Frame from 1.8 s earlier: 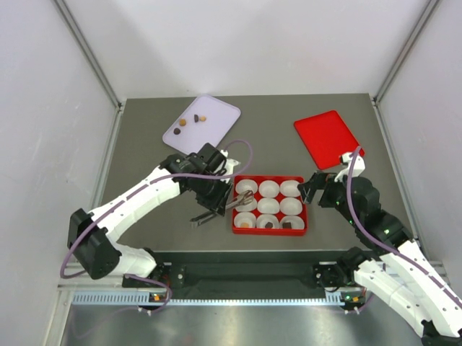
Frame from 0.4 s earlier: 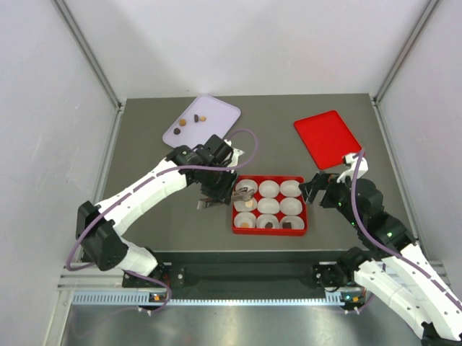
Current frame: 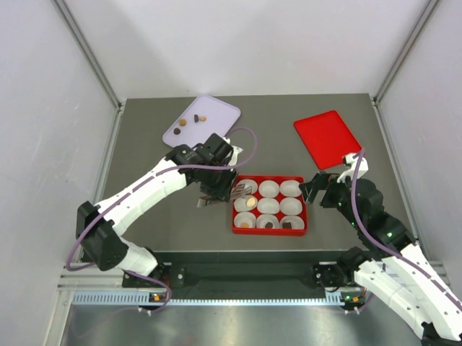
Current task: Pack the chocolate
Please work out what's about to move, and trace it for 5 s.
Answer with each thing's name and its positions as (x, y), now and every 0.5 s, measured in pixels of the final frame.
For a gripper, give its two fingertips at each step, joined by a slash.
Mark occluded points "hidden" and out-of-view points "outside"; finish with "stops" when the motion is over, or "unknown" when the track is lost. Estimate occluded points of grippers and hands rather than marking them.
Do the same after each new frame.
metal tongs: (226, 196) (213, 153) (181, 139) (178, 140) (176, 142) (179, 144) (184, 144) (196, 145) (219, 159) (235, 199) (240, 209)
dark round chocolate: (177, 131) hidden hidden hidden hidden hidden hidden hidden (235, 147) (262, 191) (268, 203)
robot's left gripper: (220, 198)/(228, 202) (206, 154)/(218, 155) (174, 144)/(184, 142) (172, 146)/(182, 144) (171, 144)/(181, 143) (176, 145)/(184, 144) (183, 148)/(190, 148) (190, 150)/(197, 149) (220, 164)/(226, 166) (229, 203)/(235, 207) (235, 210)/(241, 214)

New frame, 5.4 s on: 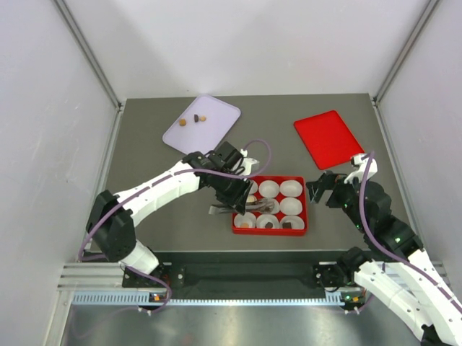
metal tongs: (243, 208) (245, 198) (230, 142) (193, 129) (193, 130) (193, 130) (193, 126) (204, 130) (236, 152) (260, 184) (267, 200)
dark oval chocolate: (196, 118) (196, 118) hidden hidden hidden hidden hidden (214, 115) (255, 138) (287, 174) (295, 193)
robot's left gripper: (237, 209)/(244, 213) (239, 200)/(247, 204) (221, 145)/(231, 147) (188, 136)/(196, 136) (188, 135)/(196, 135) (188, 133)/(195, 133) (191, 133)/(197, 133) (203, 134)/(208, 134) (235, 155)/(240, 157) (258, 189)/(263, 191) (264, 204)/(268, 207)

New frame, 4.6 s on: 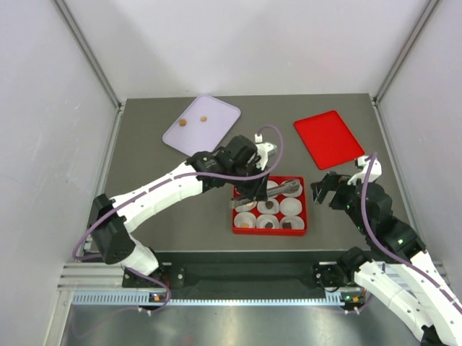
metal tongs: (266, 194) (267, 202) (268, 207) (267, 208) (267, 203) (251, 173) (215, 128) (200, 127) (199, 133) stops
dark oval chocolate: (295, 185) (295, 196) (293, 202) (292, 207) (292, 212) stops
tan round chocolate: (204, 118) (204, 118) (204, 118) (204, 118) (204, 118) (204, 118) hidden hidden hidden hidden (210, 147)
robot's left gripper: (262, 196)/(266, 199) (264, 205)/(268, 208) (263, 210)/(268, 213) (262, 210)/(267, 213) (261, 209)/(268, 213) (262, 168)/(270, 172) (201, 135)/(210, 134) (192, 131)/(203, 130) (196, 135)/(203, 135) (197, 135)/(203, 135) (193, 130)/(200, 130)

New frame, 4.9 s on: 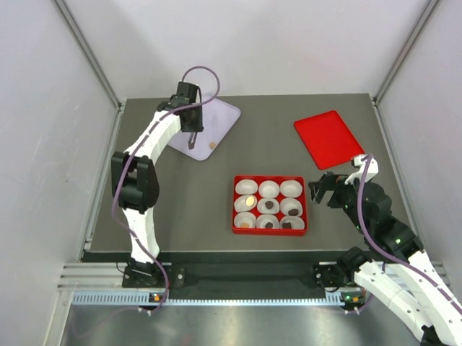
metal tongs: (195, 130) (198, 135) (196, 144) (195, 152) (195, 156) (194, 158) (195, 157) (204, 157) (237, 165) (261, 182) (272, 191)
tan round chocolate: (212, 145) (204, 151) (202, 151) hidden hidden hidden hidden hidden hidden (283, 172) (296, 183)
robot's left gripper: (194, 131)/(199, 131) (195, 140)/(202, 140) (190, 148)/(201, 149) (189, 160)/(199, 160) (188, 162)/(198, 162) (189, 163)/(198, 164) (190, 165)/(199, 165) (191, 156)/(198, 156) (213, 151)/(220, 152) (256, 183)/(262, 187) (267, 193)/(273, 196)

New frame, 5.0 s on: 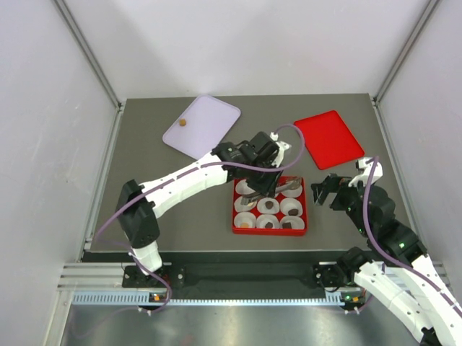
metal tongs: (272, 191) (271, 192) (246, 162) (221, 131) (187, 127) (185, 134) (185, 132) (186, 136) (191, 137) (220, 142) (245, 175)
tan round chocolate: (297, 182) (290, 192) stops
caramel round chocolate: (183, 123) (183, 123) hidden hidden hidden hidden hidden hidden hidden (232, 126) (266, 163)
robot's left gripper: (267, 192)/(273, 196) (265, 194)/(273, 198) (268, 179)/(276, 183) (228, 133)/(238, 134) (175, 136)/(186, 134) (177, 141)/(187, 140) (179, 136)/(188, 135) (182, 138)/(190, 138) (189, 141)/(196, 141) (215, 139)/(222, 140) (241, 178)/(247, 181)

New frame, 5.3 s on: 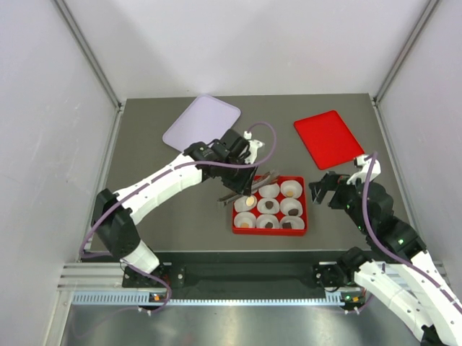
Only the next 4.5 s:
metal tongs: (249, 188) (248, 189) (249, 191) (248, 194) (248, 194) (251, 183) (253, 160) (253, 142) (258, 143) (265, 144)
caramel round chocolate: (273, 177) (271, 178) (270, 182) (269, 187) (267, 192) stops
robot's left gripper: (244, 191)/(249, 194) (242, 191)/(248, 194) (243, 194)/(249, 198) (242, 196)/(249, 200) (241, 195)/(249, 199) (245, 186)/(252, 190) (249, 142)/(257, 145) (248, 142)/(255, 143) (250, 140)/(263, 140) (251, 142)/(271, 142)

